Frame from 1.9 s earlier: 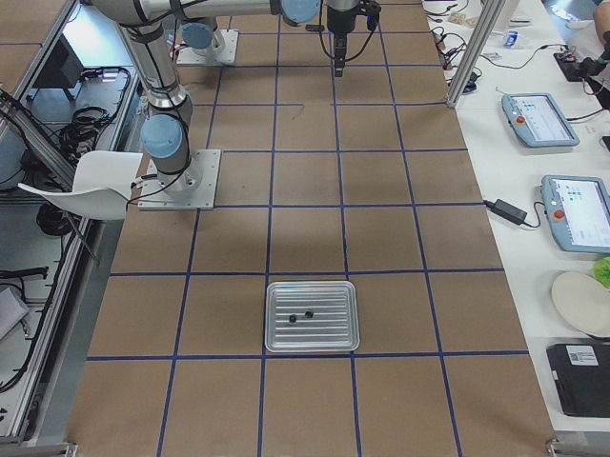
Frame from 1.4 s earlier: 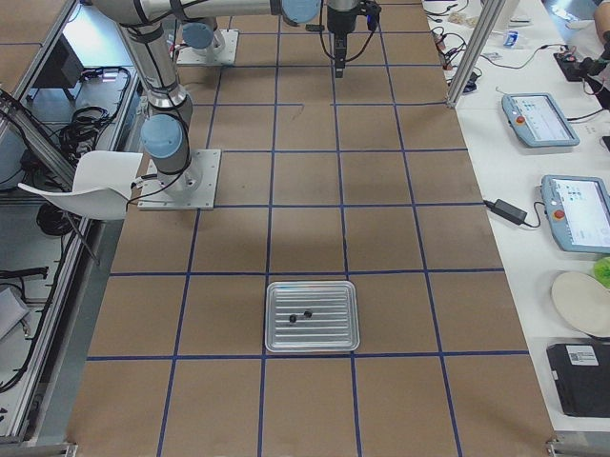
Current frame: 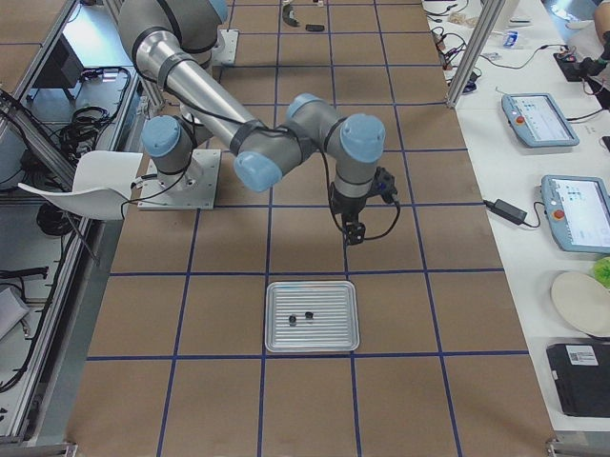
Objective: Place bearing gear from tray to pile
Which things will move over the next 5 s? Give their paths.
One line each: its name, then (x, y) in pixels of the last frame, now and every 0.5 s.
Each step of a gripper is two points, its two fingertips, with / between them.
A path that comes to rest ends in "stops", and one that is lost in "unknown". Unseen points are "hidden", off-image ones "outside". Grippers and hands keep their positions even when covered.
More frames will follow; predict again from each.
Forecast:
small black bearing gear: (309, 314) hidden hidden hidden hidden hidden hidden (321, 305) (330, 204) (340, 103) hidden
robot's right gripper: (339, 208)/(351, 237) (317, 286)/(322, 318) (312, 299)/(315, 330) (311, 305)/(314, 331) (303, 304)/(305, 324) (304, 308)/(305, 322) (305, 314)/(306, 321) (318, 296)/(319, 300) (363, 180)/(365, 184) (346, 94)/(347, 97) (327, 84)/(326, 87)

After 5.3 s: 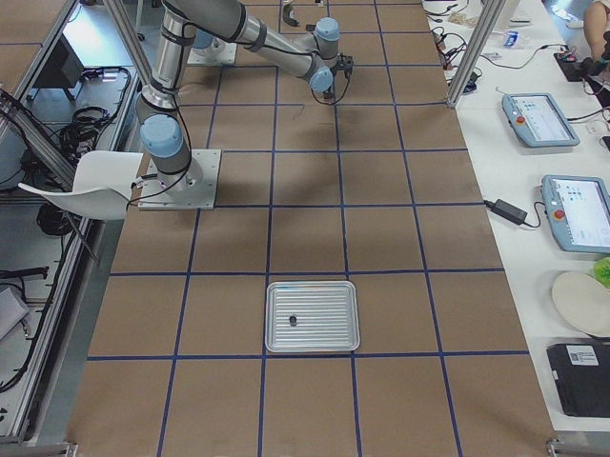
robot's left gripper: outside/(319, 2) outside/(319, 3) (323, 6)/(325, 17) (331, 41)/(329, 54) (335, 70)/(331, 83) (340, 82)/(336, 95) (340, 91)/(337, 100) (337, 95)/(336, 98) (343, 82)/(342, 84) (353, 33)/(353, 35) (344, 6)/(344, 7)
robot's right gripper: (327, 92)/(326, 97) (341, 85)/(341, 101) (353, 129)/(356, 151) (334, 207)/(339, 235) (309, 282)/(317, 312) (297, 301)/(304, 330) (296, 307)/(303, 328) (296, 310)/(301, 326) (296, 311)/(300, 325) (295, 313)/(299, 324) (293, 316)/(295, 324)

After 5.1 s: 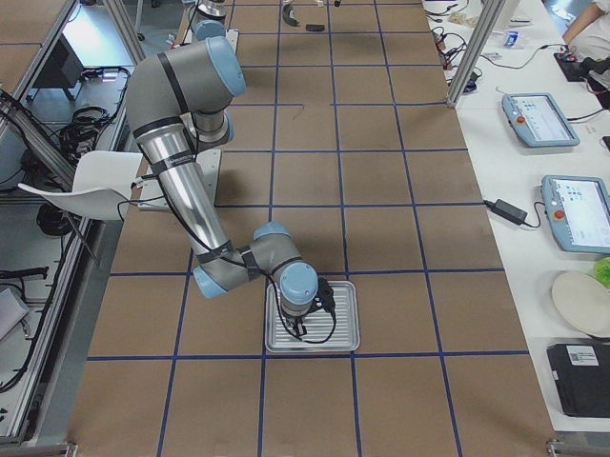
small black bearing gear: hidden hidden hidden (349, 181) (346, 119) (342, 101) (338, 91) (338, 95) (338, 100) stops
robot's left gripper: (339, 4)/(338, 5) (326, 5)/(326, 6) (324, 11)/(323, 12) (324, 11)/(324, 12) (324, 10)/(324, 12) (324, 10)/(324, 12) (323, 12)/(323, 13) (320, 13)/(320, 15) (315, 17)/(314, 18) (314, 17)/(314, 19) (316, 13)/(315, 19)
robot's right gripper: (292, 316)/(295, 324) (303, 303)/(305, 310) (328, 252)/(331, 259) (353, 177)/(354, 183) (349, 114)/(349, 119) (341, 91)/(340, 95) (340, 86)/(339, 91) (341, 86)/(340, 92) (345, 79)/(344, 93) (365, 68)/(365, 86) (362, 61)/(362, 81)

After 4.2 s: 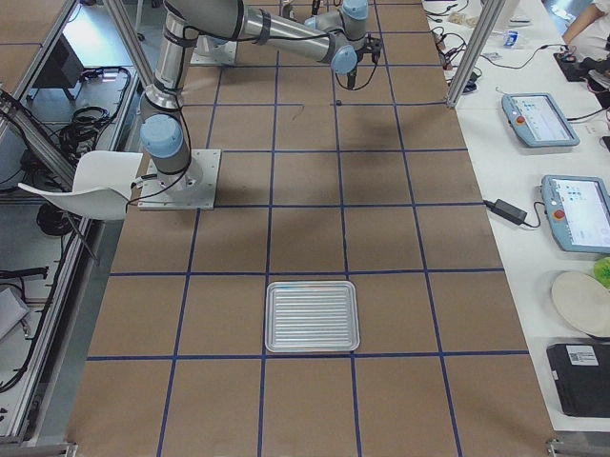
small black bearing gear: (338, 102) (338, 102) (338, 102) (338, 102) (338, 102) (338, 102) (338, 102) (338, 102) (338, 102) (342, 90) (346, 78)
robot's left gripper: (314, 17)/(314, 18) (314, 17)/(314, 19) (318, 10)/(317, 17) outside/(335, 9) (347, 15)/(349, 26) (353, 44)/(351, 56) (349, 74)/(346, 85) (344, 88)/(341, 99) (340, 96)/(337, 104) (339, 99)/(337, 103) (341, 95)/(340, 98)
robot's right gripper: (350, 73)/(349, 89) (368, 67)/(369, 86) (358, 58)/(359, 78) (357, 54)/(358, 74) (356, 52)/(359, 72) (353, 54)/(356, 73) (339, 57)/(341, 75) stops

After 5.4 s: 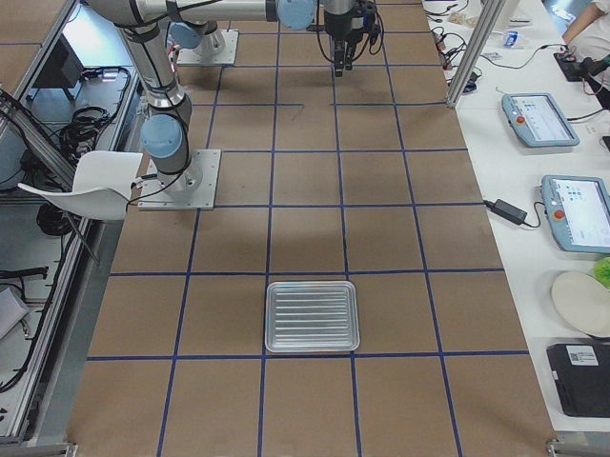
robot's left gripper: (350, 65)/(348, 68) (351, 16)/(350, 19) outside (321, 1)/(321, 3) (317, 7)/(316, 9) (314, 10)/(313, 12) (314, 11)/(313, 13) (315, 12)/(314, 14) (316, 7)/(315, 13) outside/(327, 2) outside

